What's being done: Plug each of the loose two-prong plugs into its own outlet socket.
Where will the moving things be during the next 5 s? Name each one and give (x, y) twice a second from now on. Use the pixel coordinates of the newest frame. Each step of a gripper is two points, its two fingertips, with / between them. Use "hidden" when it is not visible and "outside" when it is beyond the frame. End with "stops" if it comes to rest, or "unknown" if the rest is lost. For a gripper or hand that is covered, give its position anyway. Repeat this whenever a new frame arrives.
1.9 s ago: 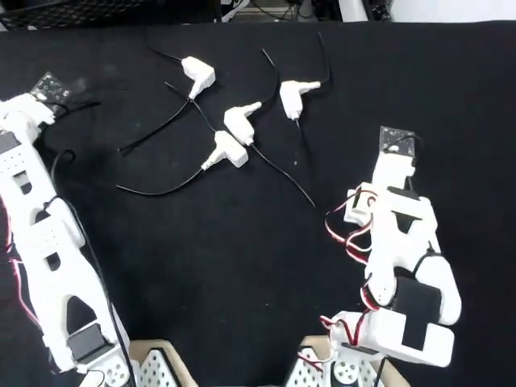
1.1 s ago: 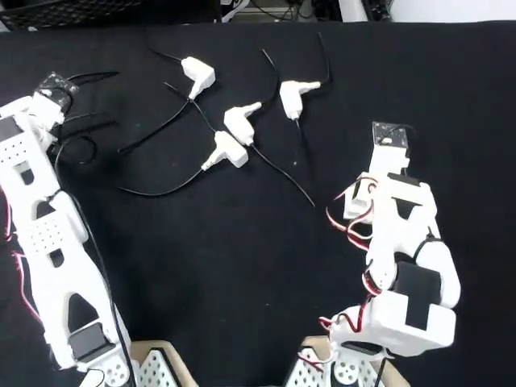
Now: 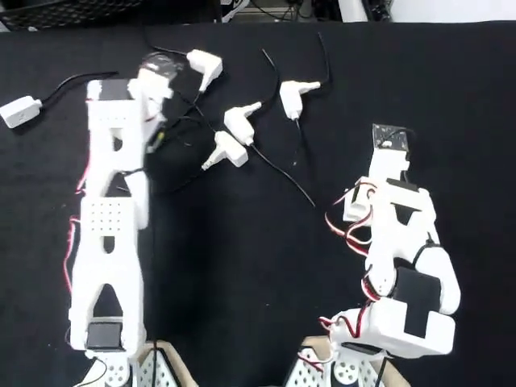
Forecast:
white rectangular outlet socket with black cord: (24, 110) (24, 110) (24, 110) (24, 110) (24, 110) (33, 123) (47, 145) (60, 168) stops
left gripper: (156, 147)/(142, 143) (130, 123)/(101, 124) (95, 103)/(55, 109) (37, 95)/(13, 116) (32, 87)/(14, 120) (54, 101)/(29, 130) (75, 129)/(42, 148) (96, 156)/(55, 165) (81, 153)/(44, 168) (67, 149)/(33, 170) (66, 157)/(36, 167)

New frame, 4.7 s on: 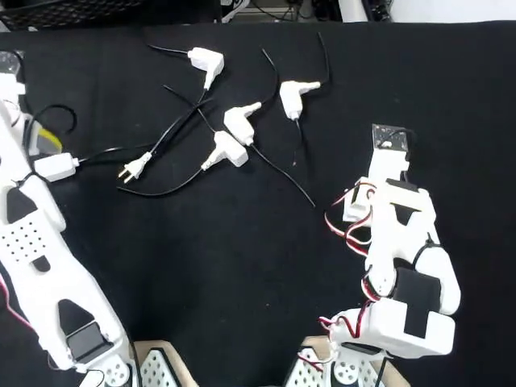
white rectangular outlet socket with black cord: (59, 166) (59, 167) (59, 168) (56, 169) (42, 160) (37, 161) (69, 176) (122, 194) (174, 211) (184, 215) (184, 215)
left gripper: (61, 148)/(29, 171) (69, 163)/(41, 164) (77, 178)/(52, 158) (73, 179)/(51, 157) (59, 162)/(33, 157) (46, 151)/(26, 169) (74, 161)/(61, 188) (127, 179)/(115, 207) (180, 198)/(168, 225) (161, 166)/(147, 212) (125, 121)/(108, 190)

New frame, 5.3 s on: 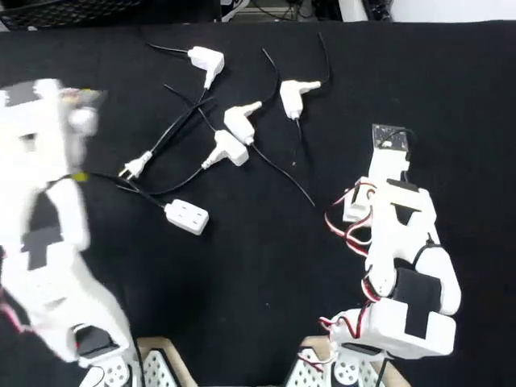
left gripper: (103, 94)/(84, 177) (53, 181)/(48, 258) (67, 189)/(58, 267) (67, 189)/(61, 267) stops
right gripper: (374, 203)/(387, 206) (374, 203)/(387, 206) (364, 176)/(379, 176) (284, 147)/(298, 141) (227, 141)/(244, 135) (185, 151)/(207, 149) (144, 161)/(170, 162) (135, 160)/(163, 168) (143, 171)/(164, 162) (159, 165)/(173, 147) (153, 171)/(156, 147)

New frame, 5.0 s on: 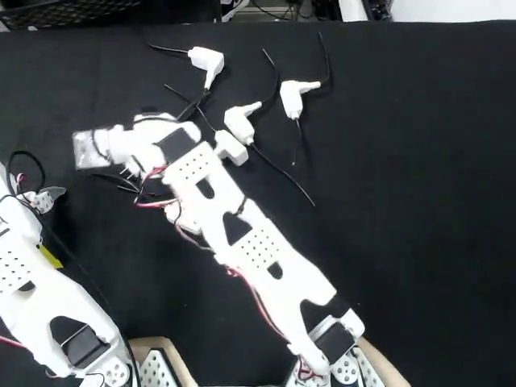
white two-prong plug with black cord: (143, 158) (145, 160) (163, 158) (173, 156) (182, 154) (192, 152) (190, 152) (193, 153) (196, 160) (181, 160) (181, 160)
right gripper: (153, 171)/(156, 147) (147, 177)/(145, 156) (161, 168)/(160, 152) (169, 166)/(171, 151) (177, 164)/(182, 151) (185, 163)/(193, 150) (177, 161)/(195, 155) (177, 153)/(200, 158) (185, 152)/(206, 161) (173, 157)/(192, 163) (173, 160)/(189, 165)

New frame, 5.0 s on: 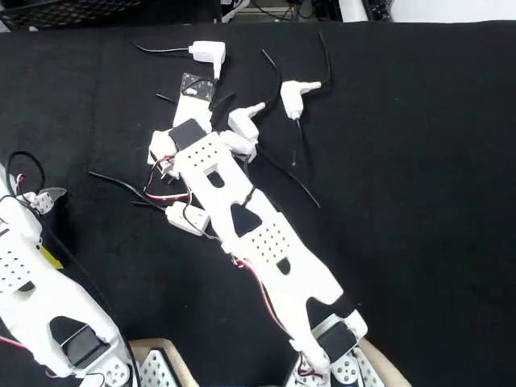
white two-prong plug with black cord: (181, 160) (181, 163) (181, 164) (184, 150) (218, 134) (247, 128) (273, 129) (289, 160) (285, 199) (289, 207) (289, 207)
left gripper: (67, 189)/(63, 268) (67, 189)/(63, 268) (67, 189)/(63, 268) (67, 189)/(63, 268) (73, 188)/(66, 265) (101, 178)/(81, 254) (124, 170)/(93, 244) stops
right gripper: (173, 160)/(189, 165) (173, 164)/(188, 169) (172, 165)/(187, 169) (176, 154)/(190, 156) (210, 138)/(224, 140) (238, 132)/(253, 132) (264, 133)/(279, 131) (279, 160)/(293, 158) (276, 202)/(290, 198) (279, 210)/(293, 205) (279, 209)/(293, 203)

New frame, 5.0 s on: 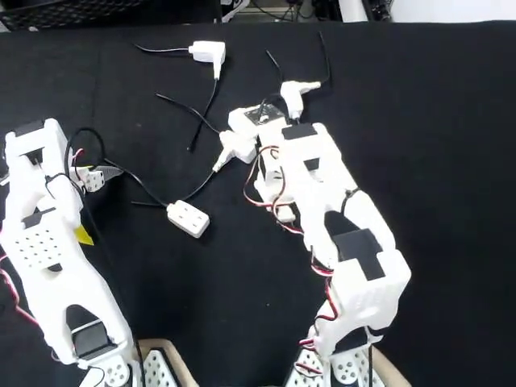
white two-prong plug with black cord: (289, 207) (283, 207) (283, 207) (281, 204) (240, 172) (209, 144) (198, 123) (199, 118) (213, 114) (212, 122) (212, 129)
left gripper: (123, 170)/(93, 244) (123, 170)/(93, 244) (123, 170)/(93, 244) (123, 170)/(93, 244) (123, 170)/(93, 244) (148, 163)/(109, 235) (189, 151)/(135, 219) (193, 148)/(135, 202) (216, 156)/(147, 198) (211, 157)/(143, 199) (206, 159)/(139, 201)
right gripper: (279, 209)/(293, 203) (274, 210)/(289, 204) (274, 211)/(289, 204) (272, 208)/(286, 202) (232, 178)/(247, 173) (203, 154)/(225, 151) (195, 140)/(229, 140) (197, 137)/(232, 139) (210, 132)/(244, 140) (205, 138)/(239, 146) (201, 143)/(234, 153)

